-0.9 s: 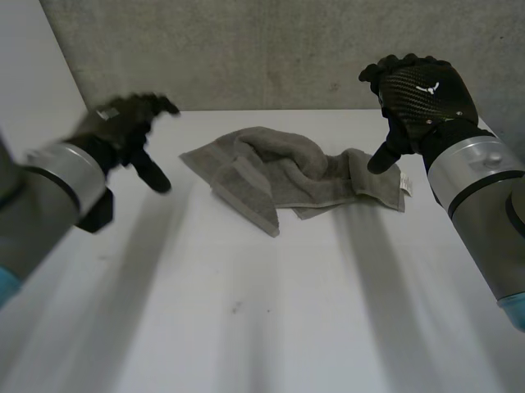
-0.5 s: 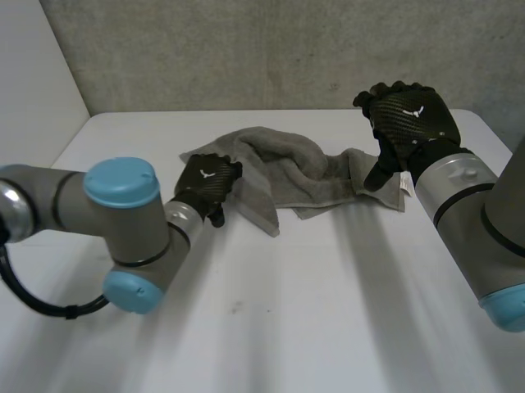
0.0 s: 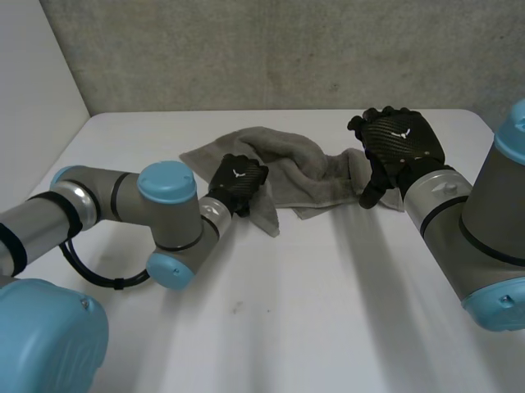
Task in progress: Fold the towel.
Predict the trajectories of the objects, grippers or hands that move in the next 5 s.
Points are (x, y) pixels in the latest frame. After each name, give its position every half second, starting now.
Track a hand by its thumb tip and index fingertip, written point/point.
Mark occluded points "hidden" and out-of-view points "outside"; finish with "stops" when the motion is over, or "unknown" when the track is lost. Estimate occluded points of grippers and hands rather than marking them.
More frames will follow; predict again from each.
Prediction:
gray towel: (290, 173) (290, 173) (290, 173) (290, 173) (290, 173) (290, 173) (287, 170) (284, 168) (274, 169) (238, 186) (275, 225)
left robot hand: (245, 214)/(266, 170) (252, 217)/(273, 177) (255, 199)/(280, 154) (259, 187)/(287, 140) (263, 203)/(288, 167) (268, 218)/(289, 193) (253, 181)/(271, 155) (238, 143)/(253, 116) (217, 109)/(229, 81) (172, 95)/(182, 63) (157, 164)/(166, 137)
right robot hand: (364, 205)/(349, 127) (361, 214)/(345, 138) (362, 206)/(347, 130) (363, 201)/(348, 126) (359, 209)/(344, 135) (356, 216)/(340, 143) (361, 216)/(347, 144) (366, 215)/(354, 145) (363, 215)/(356, 153) (331, 217)/(333, 186) (367, 216)/(361, 192)

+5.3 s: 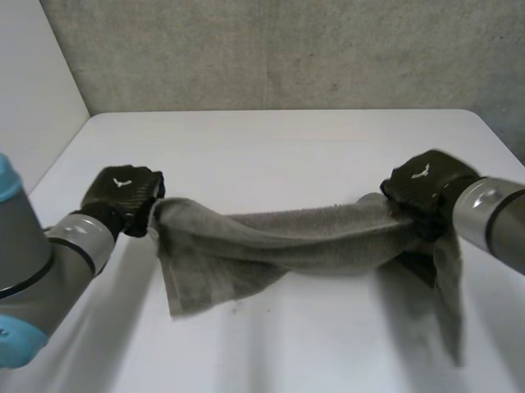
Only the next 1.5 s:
gray towel: (308, 251) (285, 159) (284, 184) (281, 213)
left robot hand: (153, 218)/(162, 195) (162, 103)/(170, 76) (162, 186)/(179, 150) (135, 250)/(175, 179)
right robot hand: (399, 214)/(385, 192) (384, 100)/(376, 76) (353, 194)/(342, 163) (357, 251)/(352, 181)

